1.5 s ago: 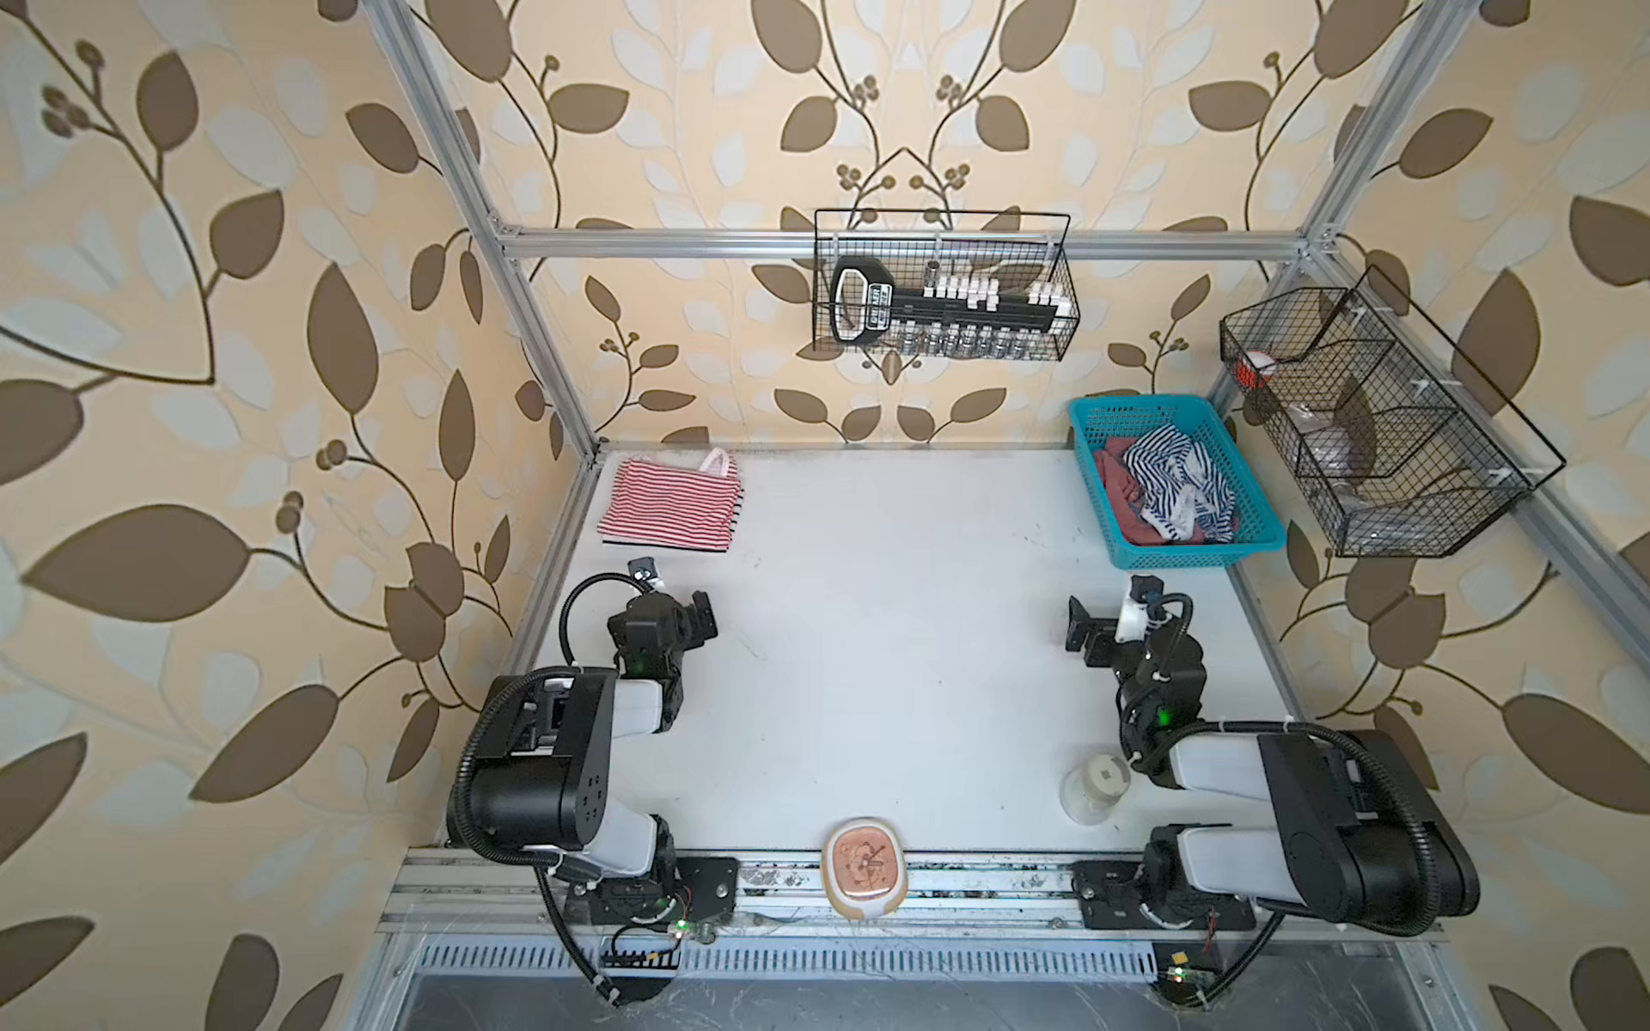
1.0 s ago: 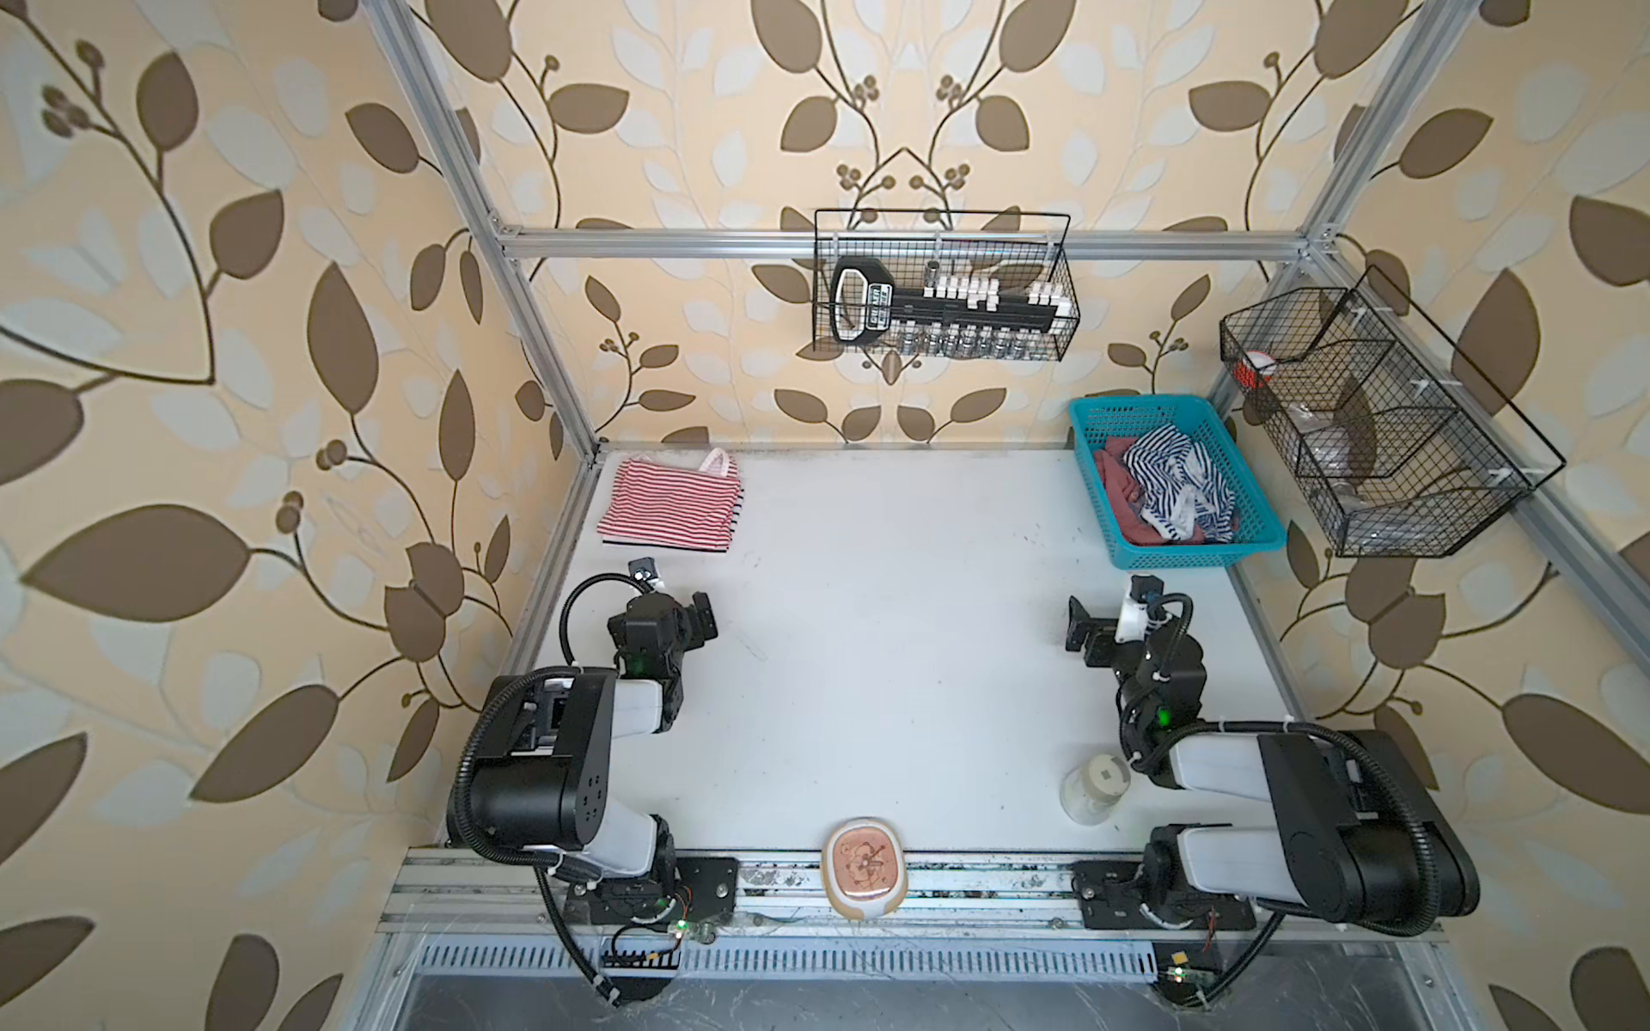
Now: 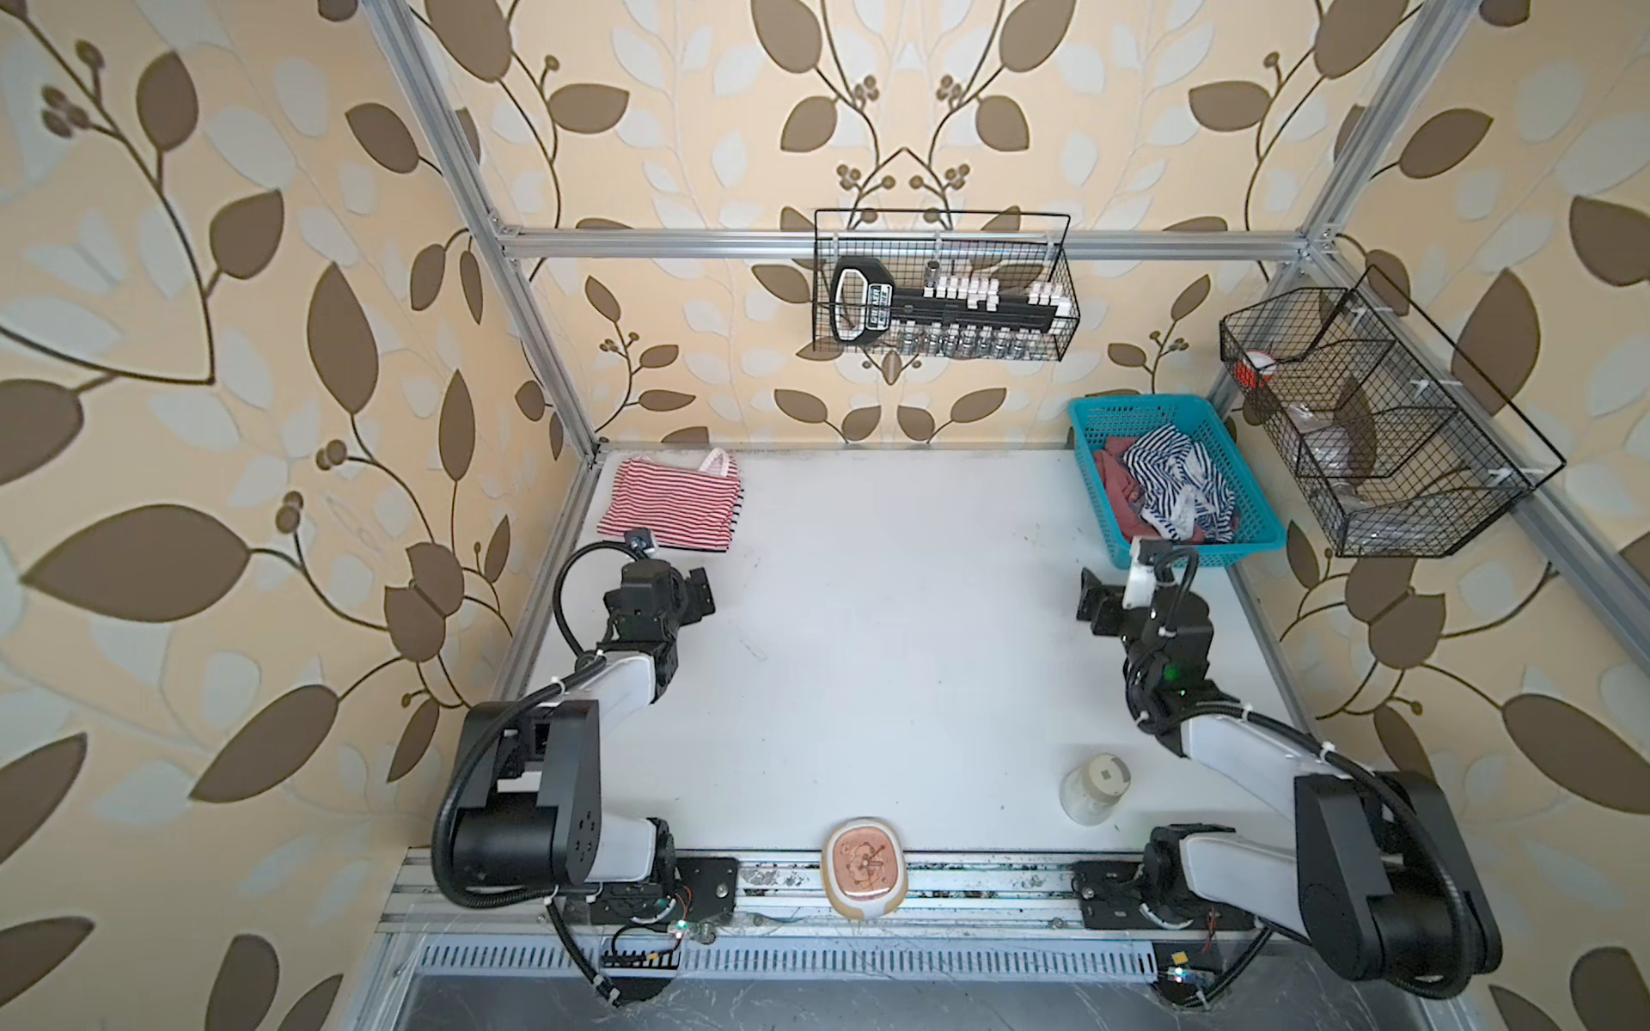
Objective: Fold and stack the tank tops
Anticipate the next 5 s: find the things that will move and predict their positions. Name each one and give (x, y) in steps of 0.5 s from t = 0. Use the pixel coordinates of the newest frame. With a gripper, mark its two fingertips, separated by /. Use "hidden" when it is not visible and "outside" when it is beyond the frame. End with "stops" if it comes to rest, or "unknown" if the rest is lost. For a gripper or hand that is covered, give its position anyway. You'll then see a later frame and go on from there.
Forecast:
navy and white striped tank top: (1178, 482) (1178, 482) (1178, 482) (1178, 482) (1178, 482) (1181, 482) (1186, 461) (1127, 467) (1024, 498) (911, 590) (890, 605)
robot's left gripper: (635, 594)/(695, 579) (693, 545)/(747, 531) (717, 535)/(771, 525) (717, 535)/(773, 526) (720, 536)/(776, 527) (723, 534)/(779, 527) (722, 530)/(779, 525) (719, 527)/(776, 522) (720, 526)/(773, 521) (727, 529)/(775, 525) (742, 536)/(760, 534)
robot's right gripper: (1084, 575)/(1142, 578) (1122, 471)/(1155, 474) (1139, 496)/(1167, 501) (1153, 502)/(1179, 509) (1161, 510)/(1161, 510) (1189, 479)/(1189, 480) (1228, 385)/(1229, 385) (1261, 279)/(1262, 279) (1070, 349)/(1071, 349) (927, 470)/(927, 469) (895, 496)/(896, 496)

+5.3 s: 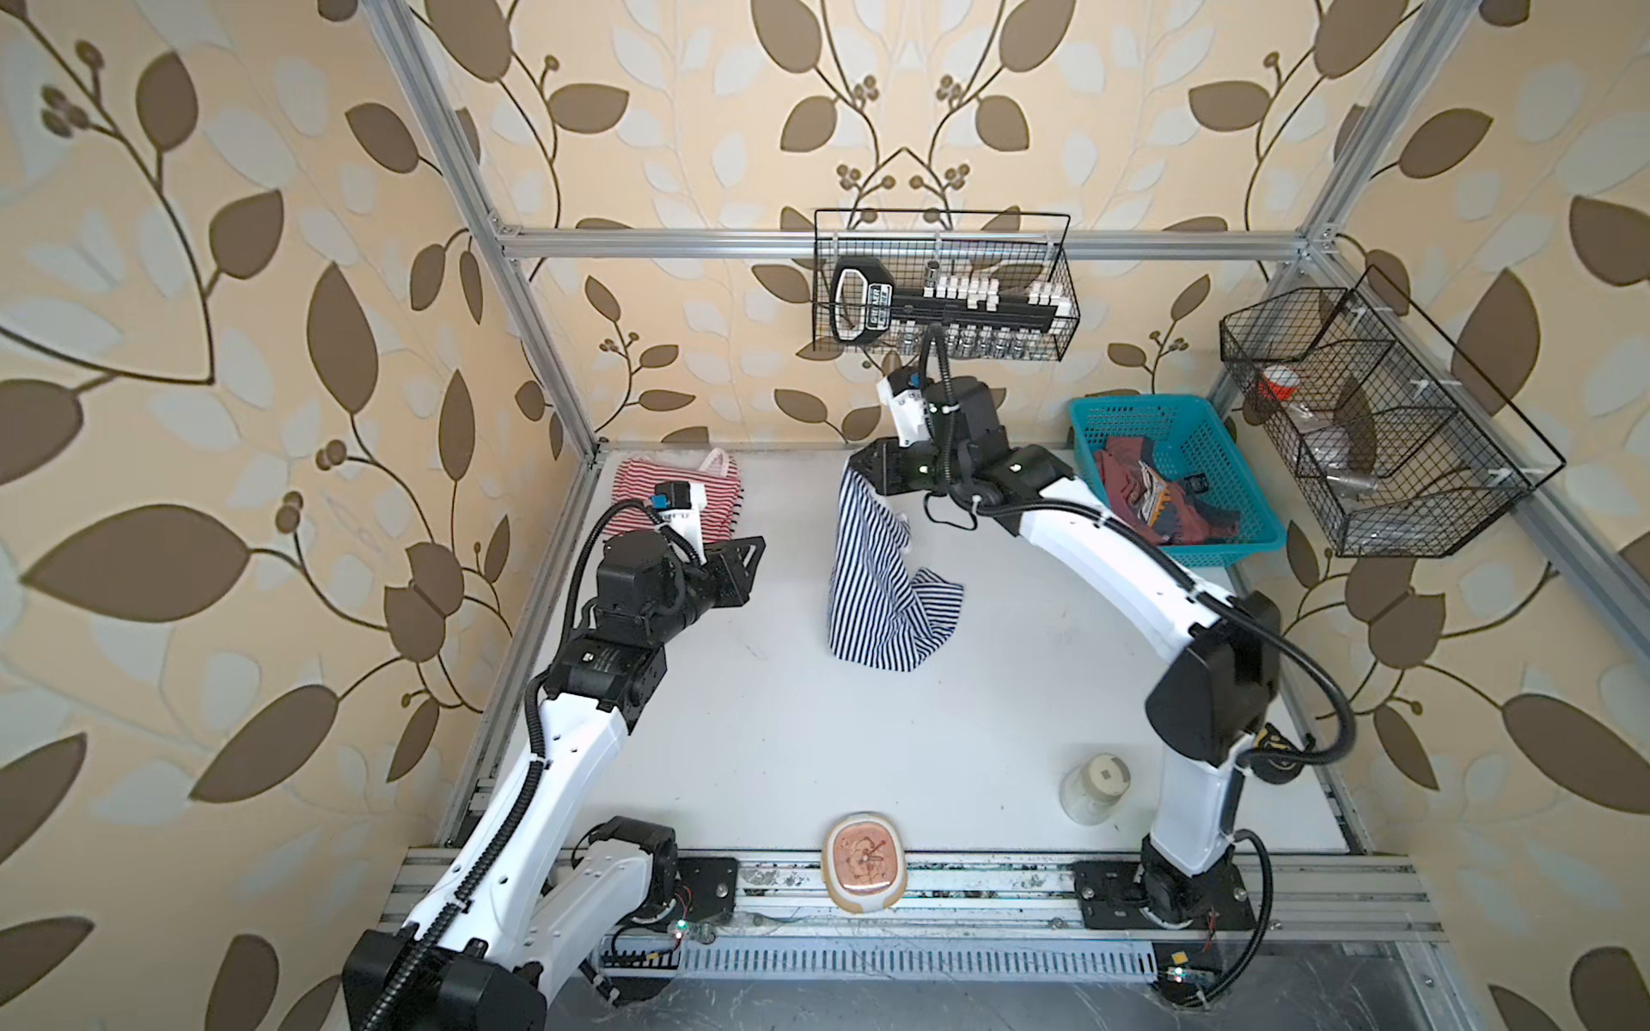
navy and white striped tank top: (884, 585) (871, 585) (866, 585) (866, 585) (889, 559) (913, 527) (963, 540) (945, 505) (876, 480) (864, 584) (864, 642)
robot's left gripper: (748, 542)/(760, 540) (751, 544)/(763, 542) (751, 548)/(764, 546) (751, 550)/(764, 549) (753, 549)/(762, 548) (752, 547)/(760, 546) (753, 547)/(760, 546) (754, 546)/(761, 545) (752, 545)/(759, 544) (752, 560)/(758, 559) (798, 585)/(810, 583)
robot's right gripper: (854, 460)/(863, 459) (910, 542)/(935, 540) (938, 597)/(965, 595) (946, 601)/(946, 601) (945, 495)/(946, 494) (937, 459)/(938, 459) (1008, 351)/(1009, 350) (963, 309)/(964, 309) (919, 362)/(920, 361) (875, 675)/(891, 655) (944, 618)/(972, 608)

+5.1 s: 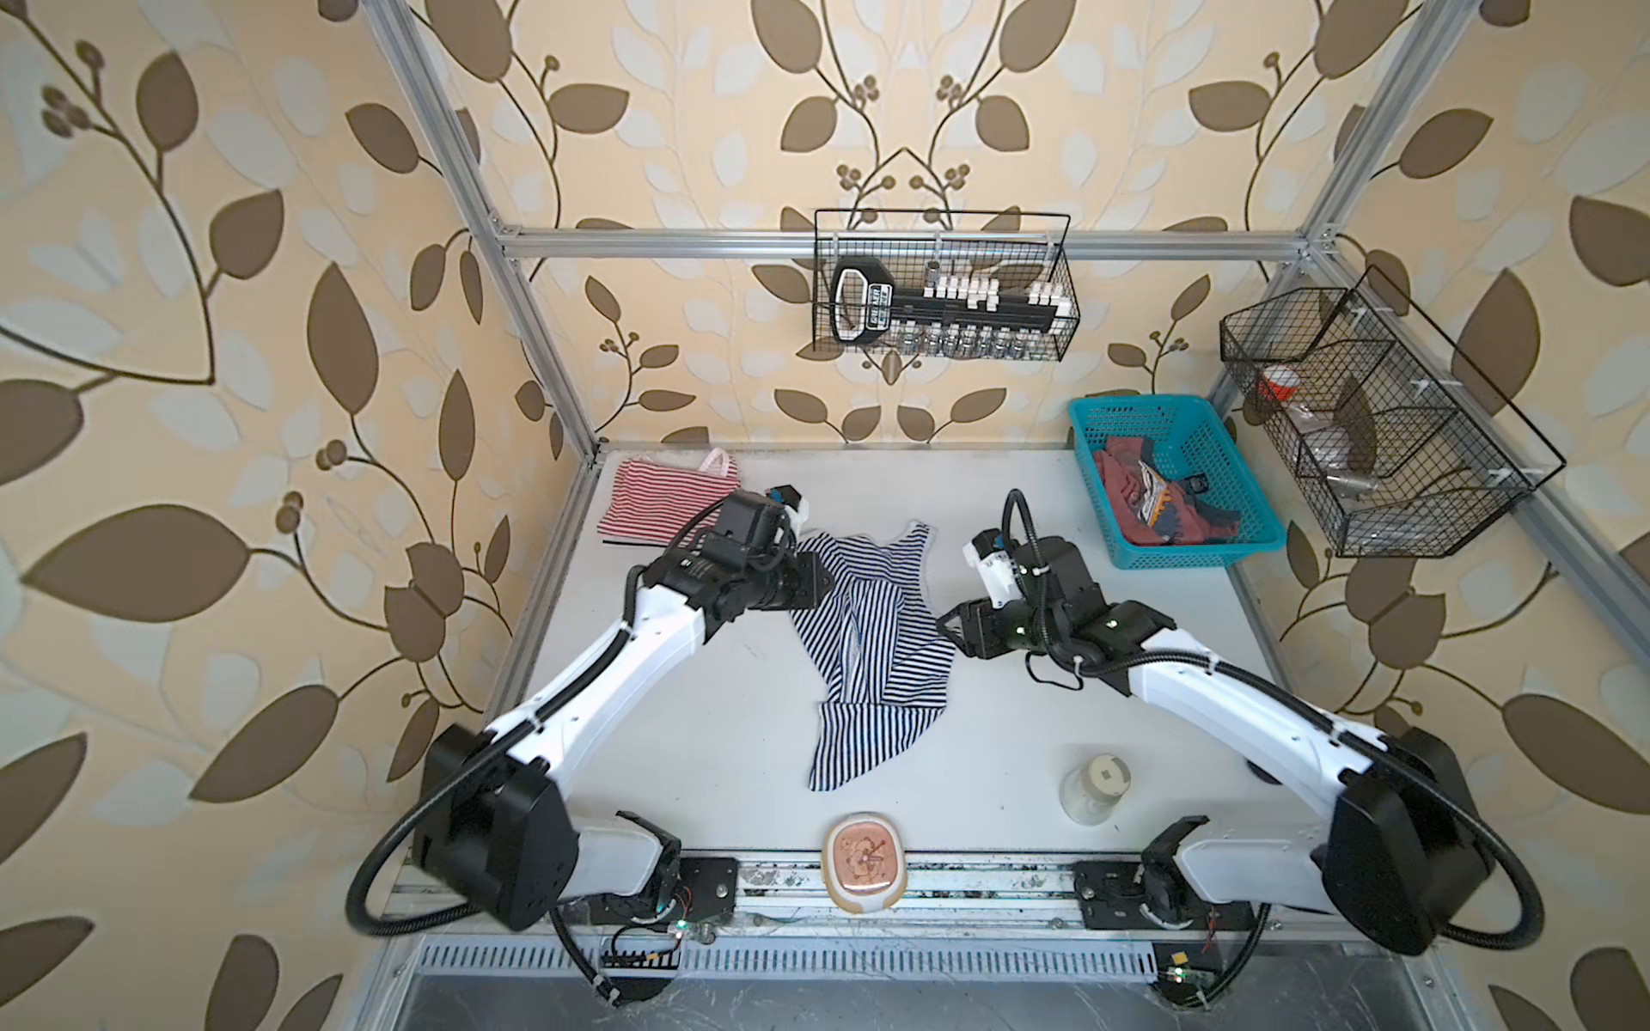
navy and white striped tank top: (864, 642) (864, 642) (867, 638) (885, 619) (894, 594) (881, 593) stops
robot's left gripper: (816, 582)/(829, 581) (832, 594)/(856, 596) (844, 601)/(863, 603) (849, 590)/(850, 590) (816, 573)/(817, 573) (788, 644)/(821, 643) (776, 634)/(814, 635) (776, 634)/(808, 634) (780, 635)/(804, 636) (789, 636)/(797, 637) (790, 636)/(791, 636)
robot's right gripper: (939, 624)/(966, 616) (921, 670)/(950, 664) (922, 690)/(957, 689) (931, 691)/(932, 691) (983, 562)/(983, 562) (984, 560)/(1015, 564) (901, 619)/(928, 612) (898, 654)/(927, 648) (894, 652)/(917, 649) (905, 648)/(912, 648) (939, 625)/(940, 625)

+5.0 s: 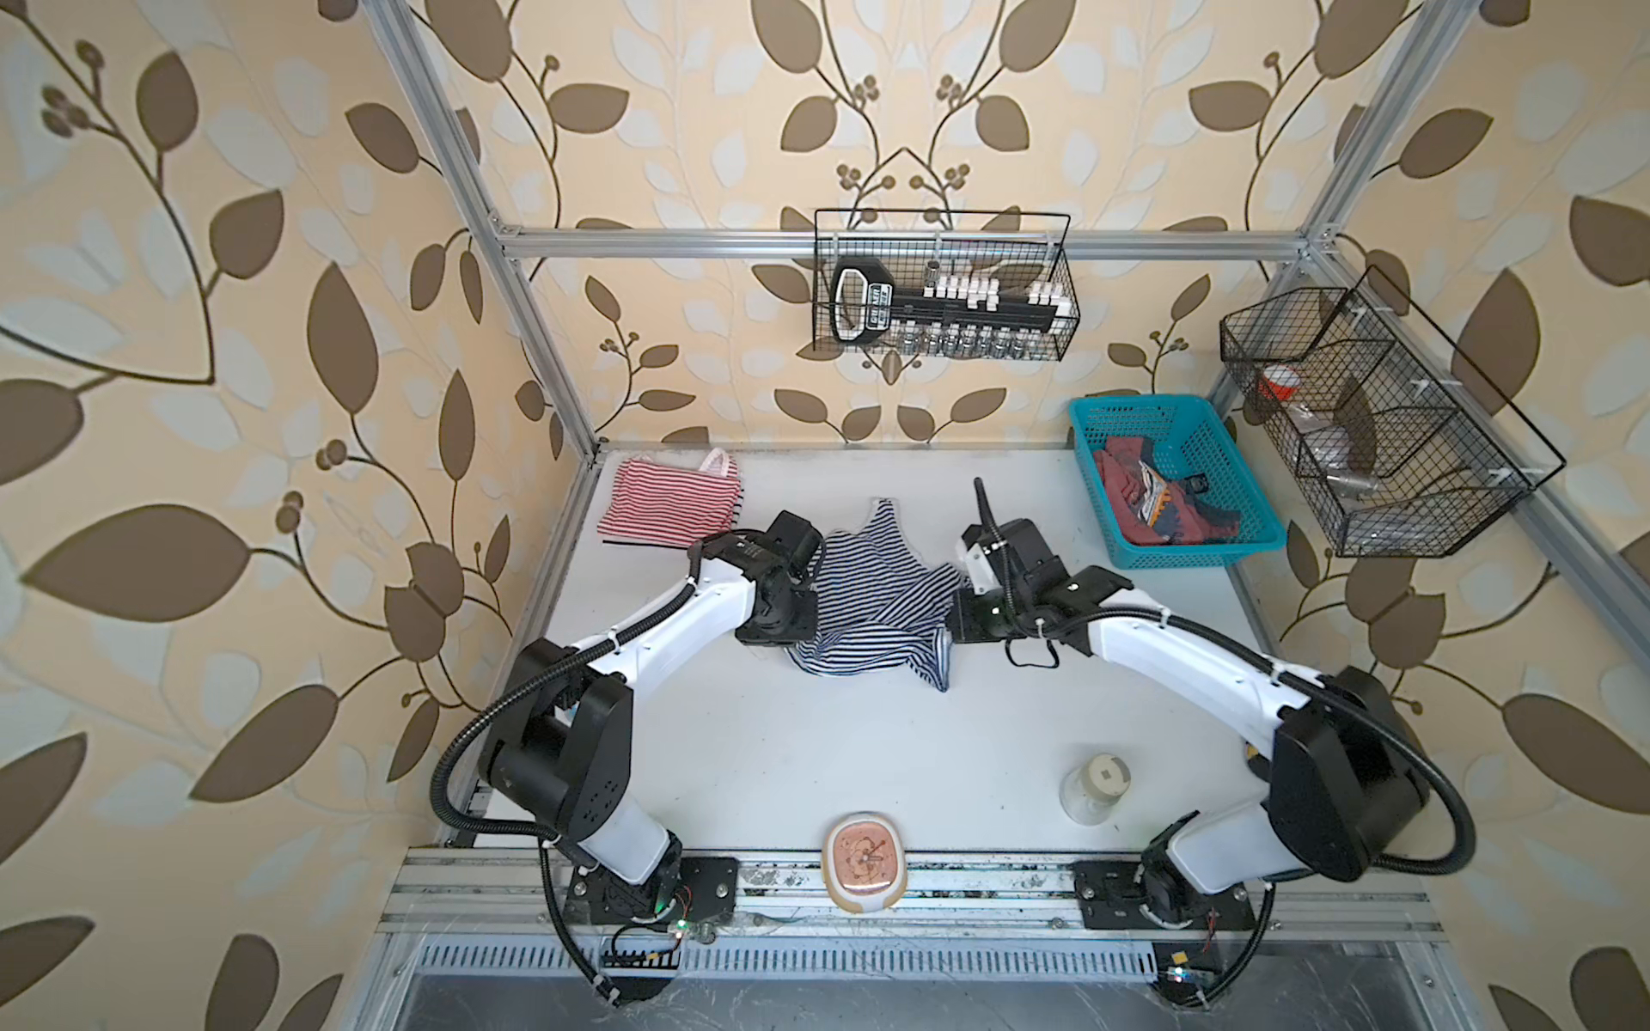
navy and white striped tank top: (874, 603) (890, 626) (892, 626) (894, 625) (895, 623) (894, 613) (887, 639) stops
robot's left gripper: (790, 636)/(791, 636) (766, 673)/(798, 672) (775, 663)/(808, 660) (791, 620)/(818, 622) (788, 612)/(789, 612) (728, 588)/(729, 588) (730, 656)/(766, 650) (891, 607)/(918, 610) (918, 636)/(942, 644) (913, 646)/(936, 655) (913, 661)/(930, 668)
robot's right gripper: (945, 623)/(946, 623) (1029, 611)/(1029, 611) (1031, 621)/(1032, 621) (1034, 625)/(1034, 625) (1038, 621)/(1039, 621) (1062, 611)/(1063, 611) (1056, 617)/(1057, 618) (1039, 625)/(1040, 626) stops

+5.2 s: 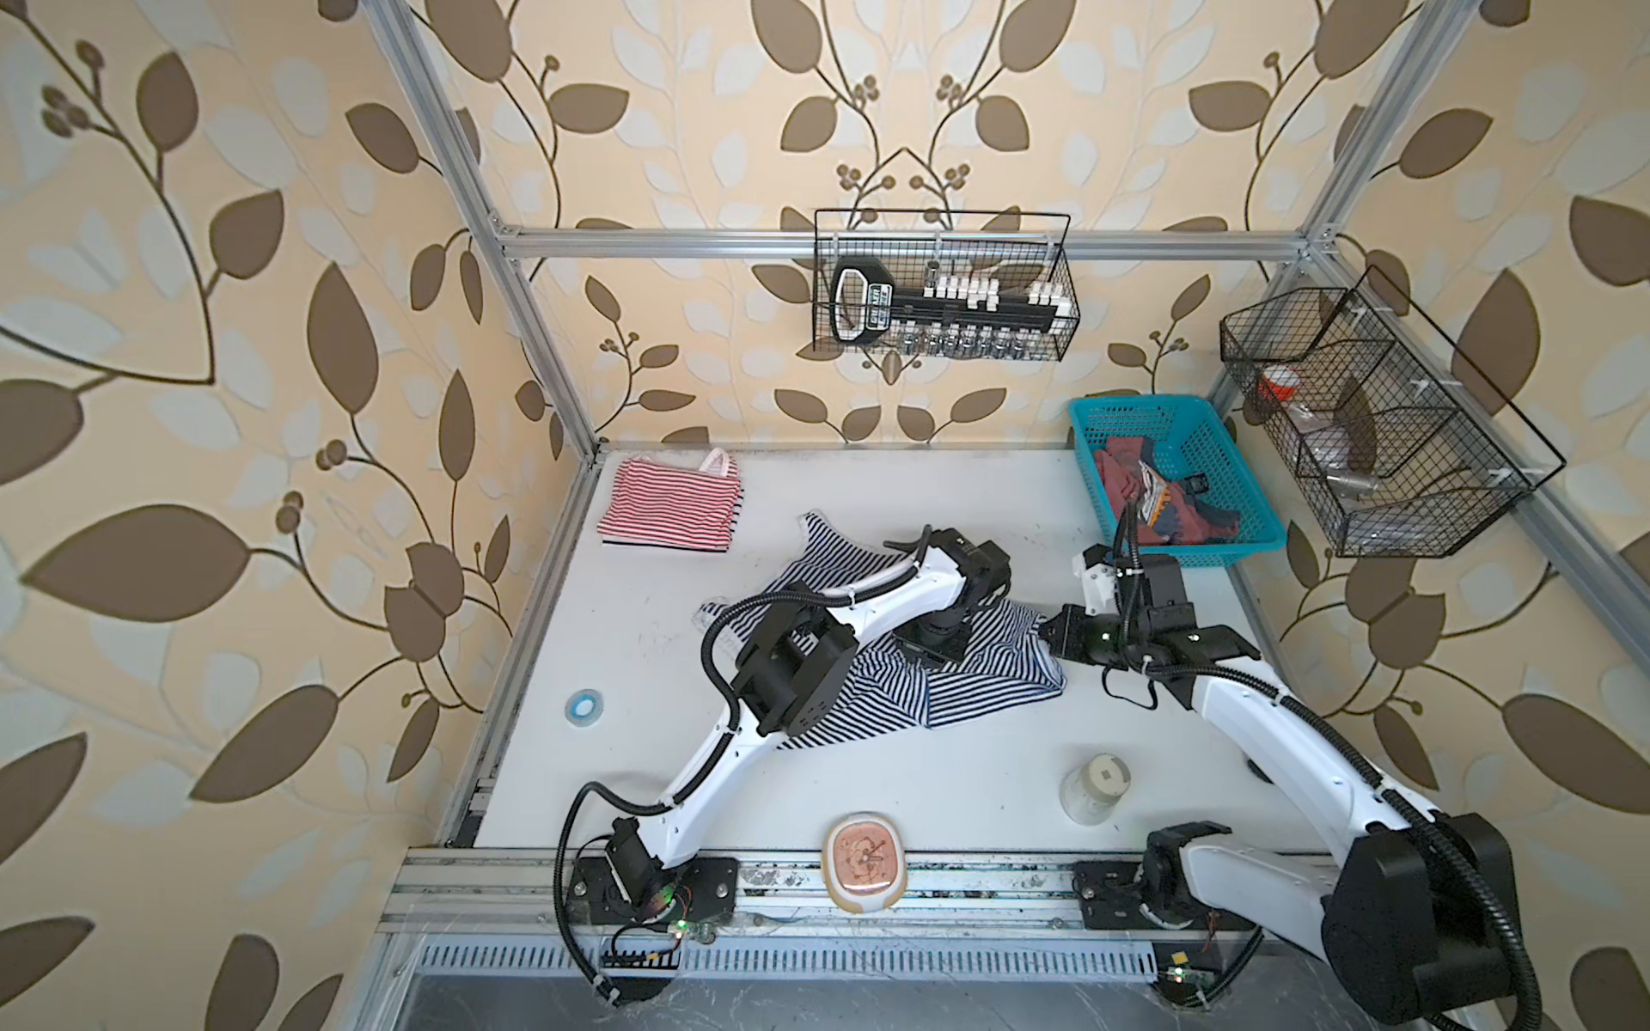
robot's left gripper: (915, 661)/(924, 665) (912, 653)/(921, 658) (911, 646)/(927, 653) (914, 647)/(935, 656) (914, 650)/(928, 656) (918, 657)/(920, 657) (903, 626)/(903, 627) (878, 659)/(885, 661) (881, 672)/(882, 673) (853, 645)/(854, 645) (772, 542)/(773, 542)
robot's right gripper: (1040, 630)/(1041, 631) (1041, 630)/(1042, 630) (1042, 630)/(1042, 631) (1042, 631)/(1043, 632) (1043, 635)/(1044, 635) (1044, 635)/(1045, 635) (1052, 636)/(1052, 636) (1059, 637)/(1060, 637) (1061, 637)/(1061, 637) (1063, 638)/(1064, 638) (1102, 536)/(1103, 536)

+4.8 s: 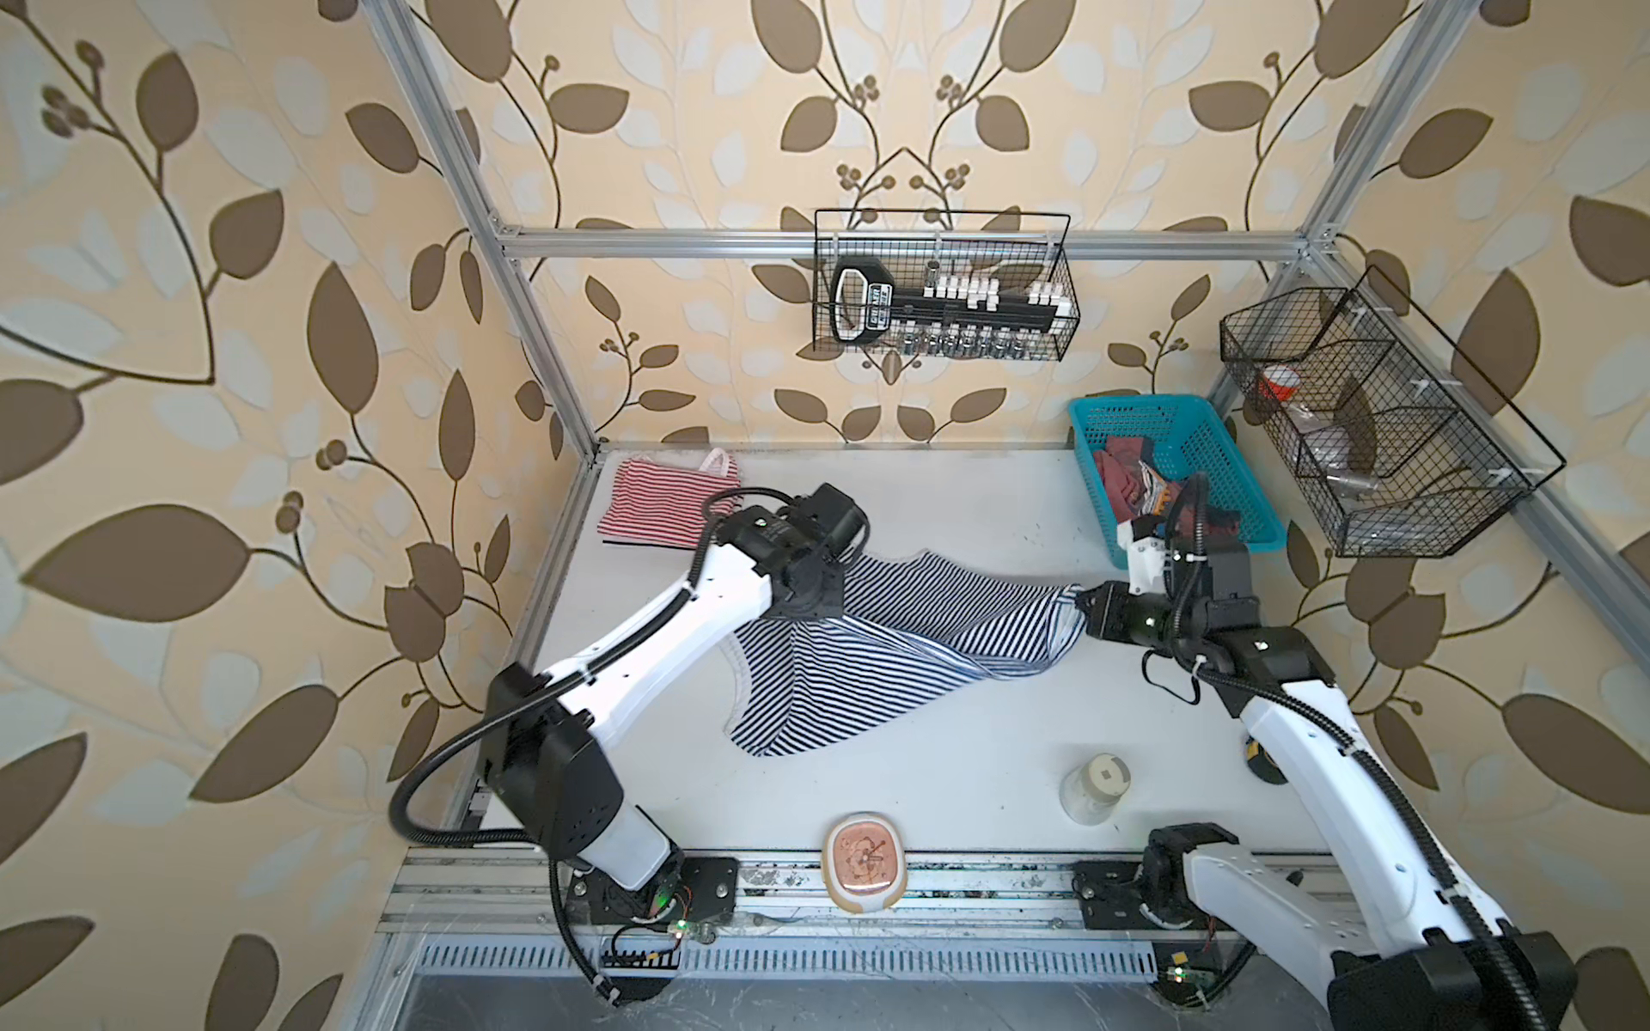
navy and white striped tank top: (882, 642) (911, 610) (926, 552) (911, 436) (912, 515) (913, 616) (913, 637) stops
robot's left gripper: (808, 604)/(809, 604) (727, 482)/(728, 482) (759, 447)/(759, 447) (739, 286)/(740, 285) (770, 507)/(771, 507) (789, 654)/(808, 653) (783, 633)/(809, 633) (876, 532)/(886, 534) (856, 547)/(865, 547) (817, 565)/(823, 563) (812, 595)/(817, 592)
robot's right gripper: (1077, 601)/(1077, 602) (1140, 478)/(1141, 478) (1075, 465)/(1075, 465) (1088, 328)/(1089, 328) (1053, 501)/(1053, 501) (1055, 645)/(1070, 649) (1047, 656)/(1063, 660) (1004, 639)/(1017, 642) (997, 646)/(1002, 647) (992, 604)/(993, 604) (980, 562)/(981, 562)

